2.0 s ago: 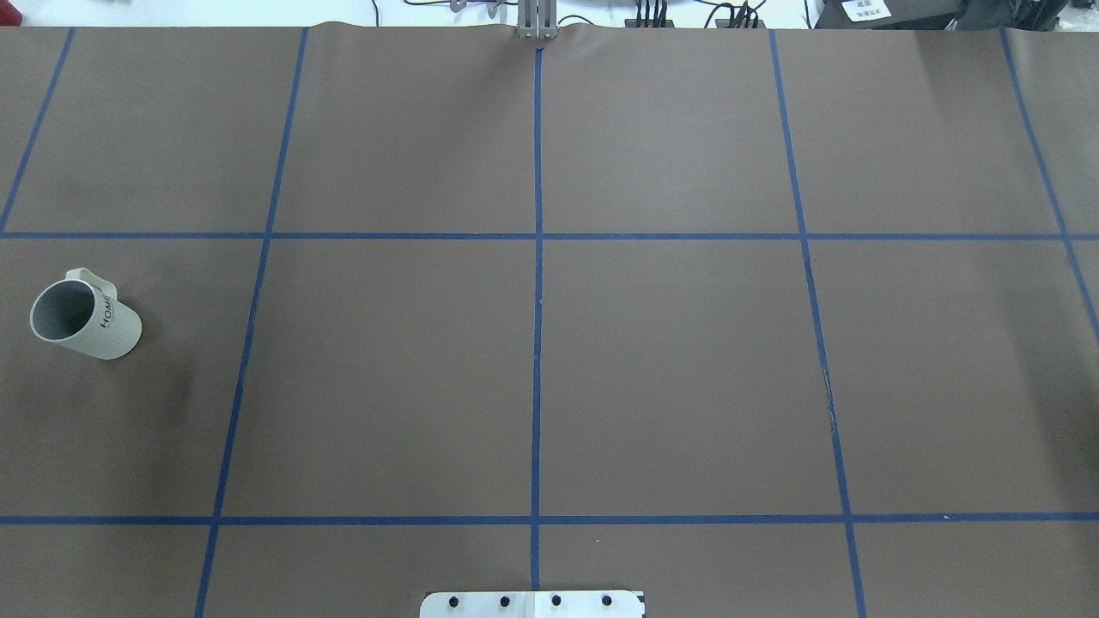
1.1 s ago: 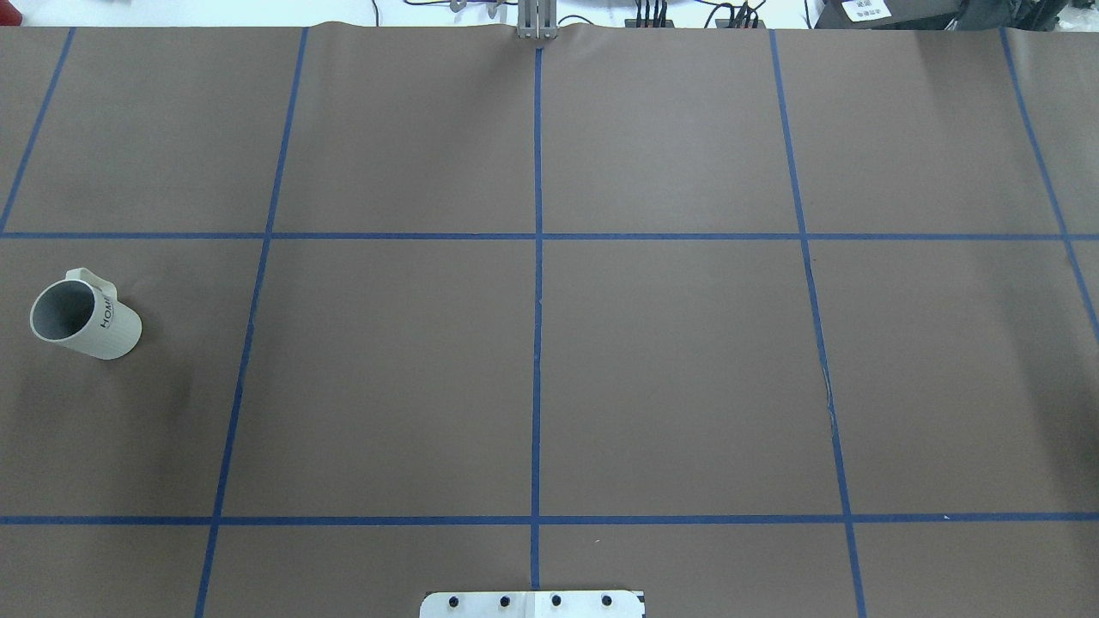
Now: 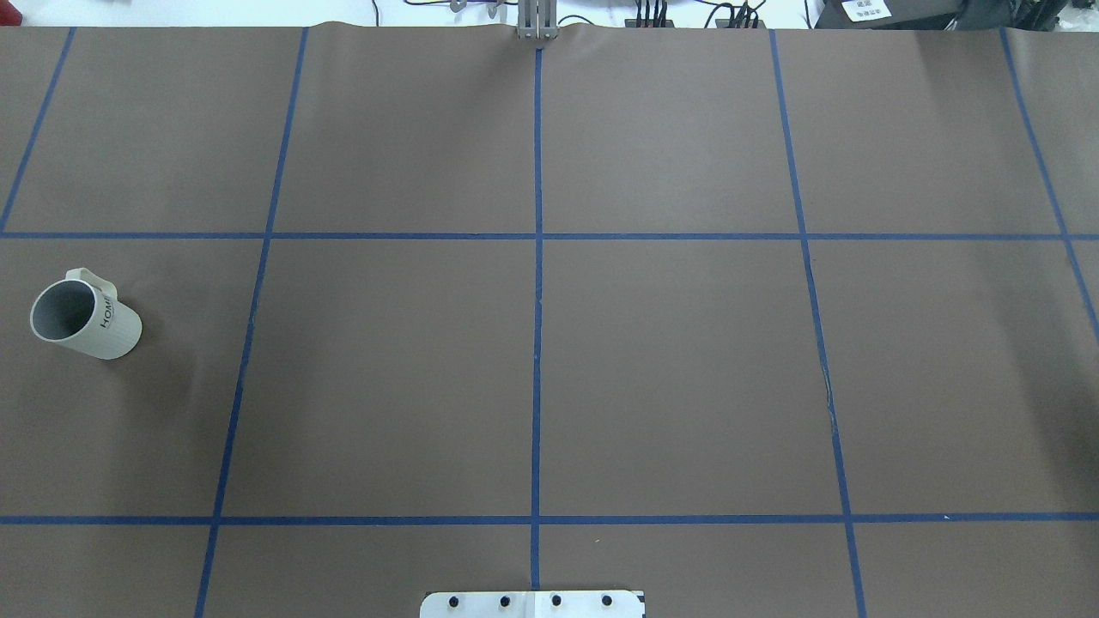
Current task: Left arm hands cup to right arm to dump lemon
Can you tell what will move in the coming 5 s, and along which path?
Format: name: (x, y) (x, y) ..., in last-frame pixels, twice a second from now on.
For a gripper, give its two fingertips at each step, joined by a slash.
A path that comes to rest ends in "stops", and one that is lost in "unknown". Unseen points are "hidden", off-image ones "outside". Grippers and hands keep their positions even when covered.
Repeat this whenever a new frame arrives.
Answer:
white mug: (88, 316) (88, 316) (88, 316) (88, 316) (126, 302) (132, 219) (247, 183) (366, 148) (456, 121) (512, 124) (555, 153)
robot's left gripper: outside outside/(21, 309) outside/(43, 320) (33, 318)/(60, 316) (77, 316)/(80, 316) (86, 227)/(89, 226) (174, 171)/(177, 170) (345, 151)/(348, 150) (421, 127)/(424, 126) (482, 135)/(485, 133) (519, 165)/(522, 164)
robot's right gripper: outside outside outside outside outside outside (1005, 173)/(1058, 159) (880, 138)/(929, 114) (762, 141)/(814, 106) (679, 192)/(733, 151) (633, 233)/(688, 191)

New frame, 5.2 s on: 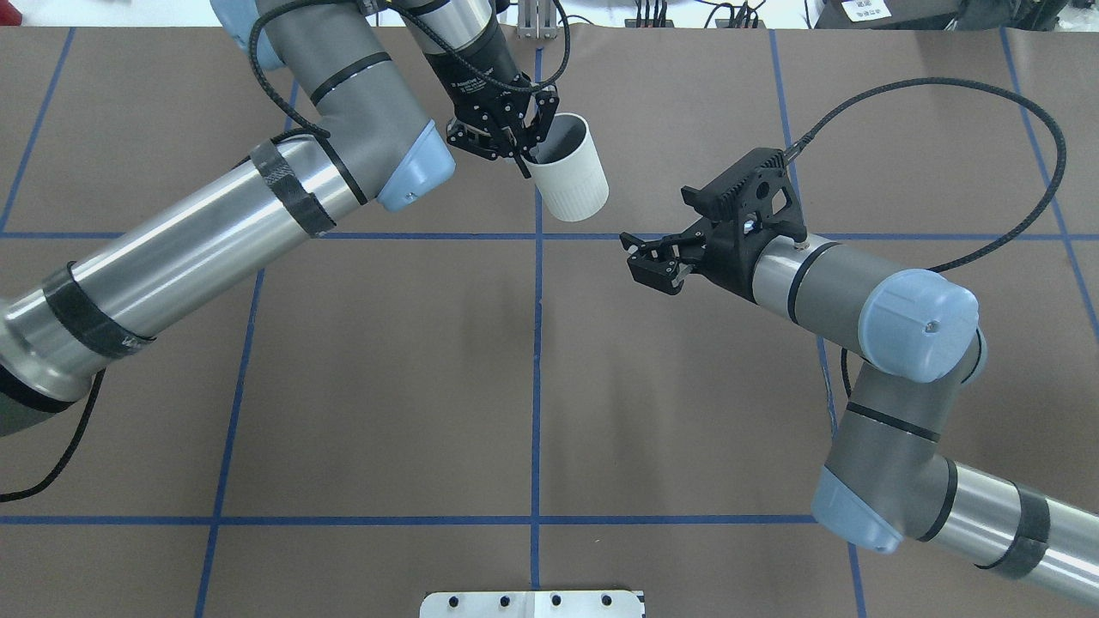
white mug: (568, 166) (595, 188) (609, 200) (619, 209) (625, 209) (628, 208) (630, 210) (632, 214) (647, 205) (730, 156) (904, 166)
robot's left gripper: (533, 179)/(536, 178) (558, 198)/(561, 196) (576, 214)/(579, 213) (585, 227)/(588, 226) (591, 227)/(594, 226) (598, 226)/(601, 225) (601, 229)/(604, 227) (580, 225)/(627, 210) (541, 183)/(614, 156) (499, 147)/(569, 117) (481, 142)/(549, 112)
robot's right gripper: (622, 238)/(677, 195) (609, 246)/(664, 203) (599, 245)/(654, 202) (599, 244)/(653, 201) (600, 246)/(654, 204) (598, 246)/(652, 204) (597, 246)/(651, 204) (600, 241)/(648, 206) (605, 236)/(654, 201) (696, 178)/(749, 148) (874, 168)/(930, 154)

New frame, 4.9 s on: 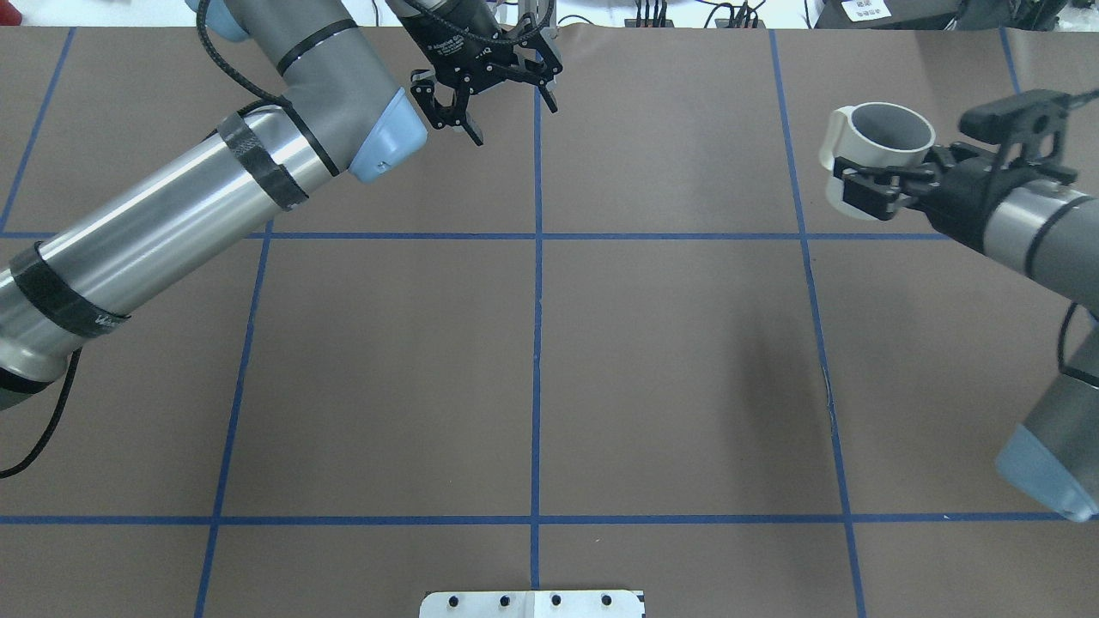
white mug: (877, 158) (1007, 196) hidden hidden hidden hidden hidden hidden hidden hidden hidden
robot's left gripper: (482, 143)/(551, 112) (480, 142)/(549, 112) (480, 142)/(548, 112) (482, 140)/(550, 111) (485, 140)/(554, 110) (484, 131)/(553, 103) (451, 88)/(519, 74) (403, 58)/(469, 55) (386, 50)/(449, 55) stops
robot's right gripper: (835, 165)/(892, 148) (1019, 190)/(1072, 179) outside outside outside outside outside outside outside outside outside

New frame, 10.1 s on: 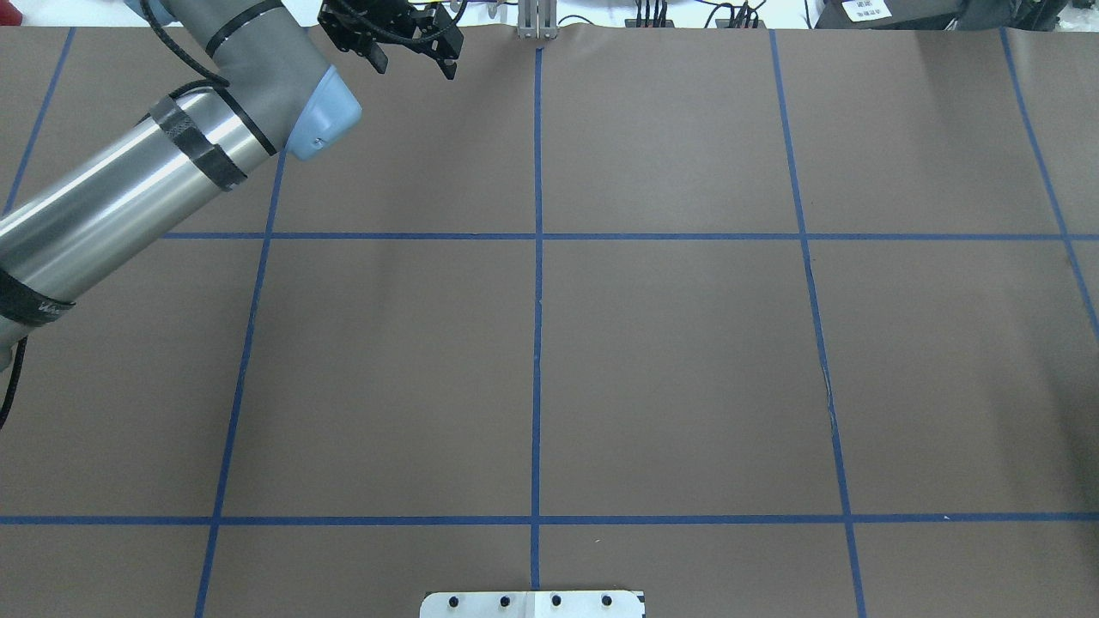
white mug: hidden (1034, 84) (912, 88) (755, 101) (672, 121) (638, 135) (617, 144) stops
robot's left gripper: (383, 74)/(447, 79) (389, 83)/(452, 88) (415, 94)/(480, 94) (468, 114)/(535, 106) (495, 120)/(565, 110) (513, 112)/(580, 101) (520, 113)/(580, 103) (533, 126)/(586, 117) (548, 140)/(594, 134) (561, 153)/(599, 148) (569, 153)/(600, 149)
robot's right gripper: outside (1054, 87)/outside (868, 101)/(924, 76) (709, 123)/(767, 96) (642, 144)/(699, 115) (606, 158)/(664, 128) (590, 168)/(647, 139) stops

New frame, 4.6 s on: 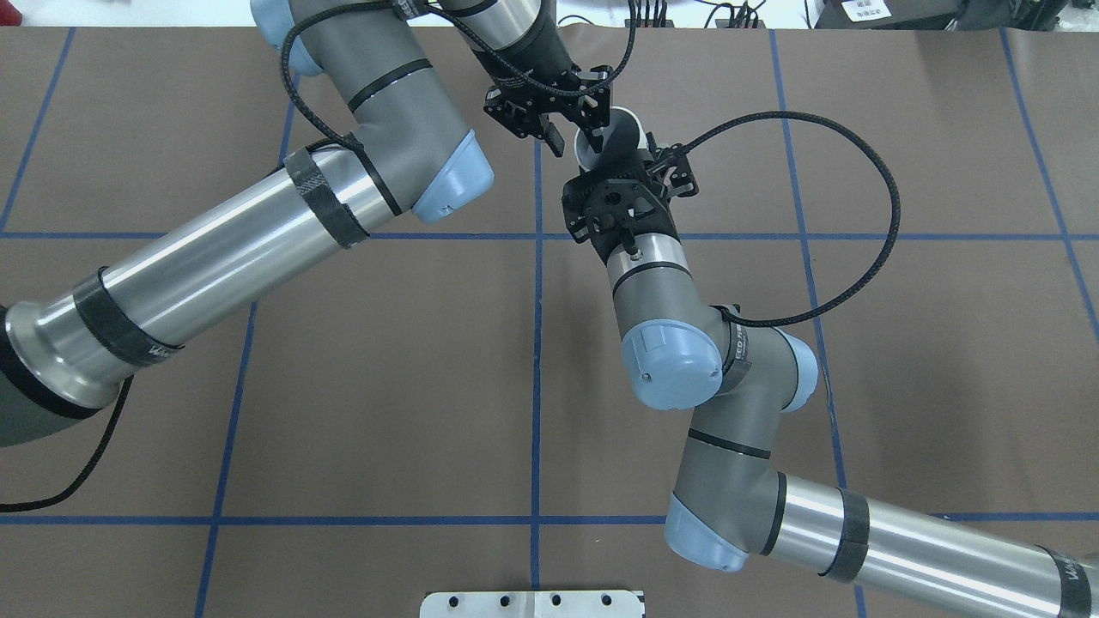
white mug: (613, 146) (613, 147) (613, 147) (613, 147) (613, 146) (615, 143) (596, 107) (520, 22) (402, 5) (273, 9) (145, 63)
robot's left gripper: (563, 154)/(598, 150) (571, 153)/(600, 149) (572, 153)/(597, 150) (573, 155)/(592, 153) (582, 154)/(585, 153) (582, 150)/(586, 149) (554, 105)/(557, 104) (466, 19)/(469, 17) outside outside (86, 55)/(90, 56)
robot's right gripper: (584, 166)/(643, 139) (582, 169)/(642, 142) (583, 169)/(642, 142) (584, 169)/(643, 142) (581, 171)/(646, 142) (580, 172)/(647, 141) (582, 173)/(649, 143) (581, 168)/(649, 136) (614, 103)/(683, 72) (719, 49)/(782, 27) (858, 34)/(920, 29)

